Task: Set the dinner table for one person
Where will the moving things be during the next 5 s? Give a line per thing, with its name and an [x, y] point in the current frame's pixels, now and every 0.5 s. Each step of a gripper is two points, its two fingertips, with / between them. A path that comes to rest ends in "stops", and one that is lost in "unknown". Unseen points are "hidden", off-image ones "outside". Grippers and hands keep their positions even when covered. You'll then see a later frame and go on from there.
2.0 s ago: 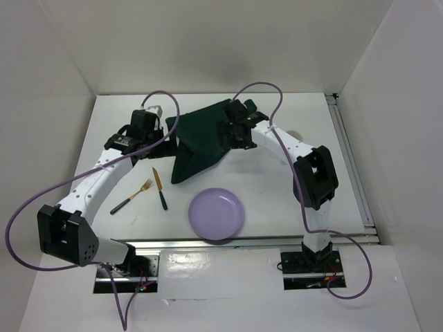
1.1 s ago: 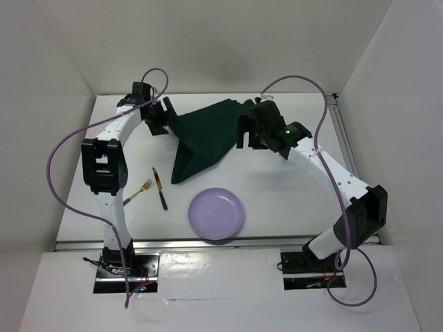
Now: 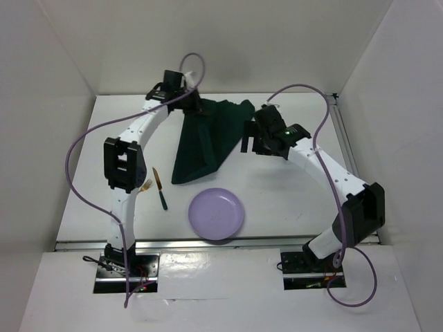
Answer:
dark green cloth placemat: [210, 138] [229, 150] [229, 150] [229, 150] [229, 150] [222, 139] [212, 128] [217, 146] [219, 147] stops
robot's left gripper: [210, 115]/[210, 115] [215, 129]/[228, 129] [167, 163]/[183, 158] [167, 175]/[185, 169] [174, 180]/[189, 173] [176, 137]/[176, 137] [166, 157]/[166, 156] [155, 138]/[170, 130] [164, 148]/[164, 148] [168, 153]/[168, 153] [171, 154]/[171, 154]
robot's right gripper: [245, 148]/[269, 151] [258, 158]/[282, 163] [262, 163]/[283, 172] [265, 173]/[278, 190] [262, 172]/[271, 188] [255, 146]/[256, 146] [251, 153]/[252, 155] [248, 142]/[261, 153] [241, 129]/[241, 129] [241, 157]/[241, 157] [244, 157]/[245, 157]

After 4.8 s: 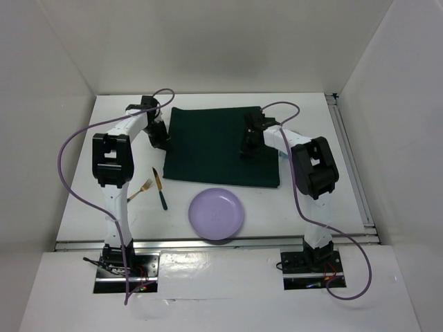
light blue mug: [291, 144] [291, 144] [291, 144] [291, 143] [286, 138] [264, 113] [259, 116] stops
gold knife with green handle: [160, 189] [160, 189] [160, 189] [160, 189] [160, 189] [160, 189] [160, 189] [160, 189] [160, 189] [160, 189] [161, 171]
robot's left gripper: [171, 151]/[171, 151] [169, 156]/[170, 156] [146, 132]/[163, 126] [138, 135]/[157, 129] [139, 135]/[157, 129] [143, 140]/[161, 134] [143, 147]/[161, 141] [143, 151]/[160, 146] [148, 182]/[160, 178] [158, 200]/[166, 196] [163, 179]/[163, 179]
robot's right gripper: [243, 157]/[243, 157] [242, 136]/[250, 137] [306, 112]/[325, 124] [296, 141]/[307, 148] [302, 144]/[303, 145] [270, 99]/[272, 100] [267, 120]/[269, 121] [259, 118]/[275, 123] [266, 97]/[289, 106] [264, 124]/[287, 131] [273, 124]/[296, 132]

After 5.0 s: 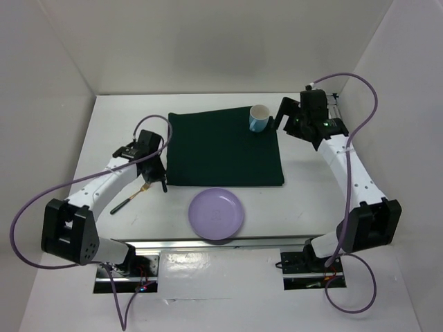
gold knife with green handle: [161, 170] [237, 165] [260, 163] [264, 155] [262, 158] stops
purple plate: [216, 214] [216, 214] [216, 214] [216, 214] [216, 214] [216, 214] [216, 214] [216, 214] [216, 206] [217, 172] [223, 144]
robot's left gripper: [163, 179]/[163, 179] [243, 168]/[243, 168] [258, 175]/[258, 175] [264, 165]/[264, 165] [257, 170]/[265, 166] [251, 174]/[263, 172] [196, 196]/[212, 198] [173, 213]/[191, 212] [190, 214]/[190, 214] [190, 173]/[190, 173] [200, 147]/[200, 147]
robot's right gripper: [274, 124]/[297, 132] [289, 120]/[312, 132] [300, 115]/[324, 127] [304, 122]/[330, 134] [307, 129]/[333, 141] [306, 131]/[331, 143] [303, 134]/[329, 146] [294, 130]/[317, 141] [291, 129]/[314, 141] [293, 129]/[316, 141] [299, 132]/[323, 143]

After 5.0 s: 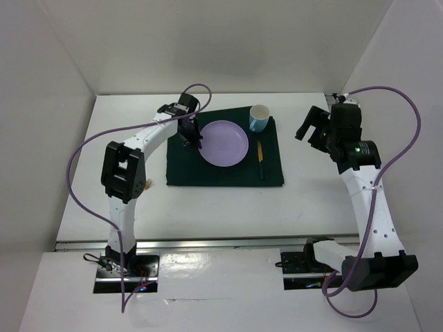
gold fork with green handle: [132, 197] [132, 197] [132, 197] [132, 197] [130, 189] [130, 181] [130, 181] [130, 180] [134, 169] stops
robot's left gripper: [200, 147]/[200, 147] [187, 156]/[204, 154] [119, 198]/[138, 187] [115, 208]/[132, 196] [116, 201]/[131, 189] [118, 190]/[134, 178] [133, 188]/[136, 186] [146, 192]/[146, 192] [148, 157]/[148, 157] [116, 163]/[135, 153] [118, 169]/[139, 164]
robot's right gripper: [299, 131]/[323, 143] [300, 125]/[325, 137] [297, 127]/[322, 139] [295, 129]/[319, 139] [296, 129]/[320, 140] [295, 130]/[320, 140] [293, 133]/[317, 143] [294, 133]/[318, 143] [295, 133]/[319, 144] [294, 133]/[318, 143] [290, 132]/[313, 143]

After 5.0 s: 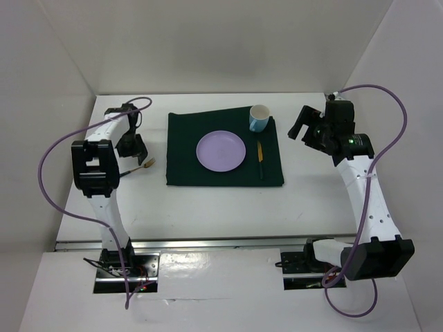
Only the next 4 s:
gold fork with green handle: [134, 169] [134, 169] [133, 165] [135, 169] [136, 172] [140, 164] [189, 145] [190, 152] [190, 153]
robot's left gripper: [118, 169]/[139, 164] [120, 171]/[140, 168] [122, 168]/[140, 162] [129, 171]/[137, 167] [127, 183]/[141, 176] [139, 173]/[139, 173] [190, 156]/[190, 156] [182, 162]/[195, 161] [173, 133]/[191, 131]

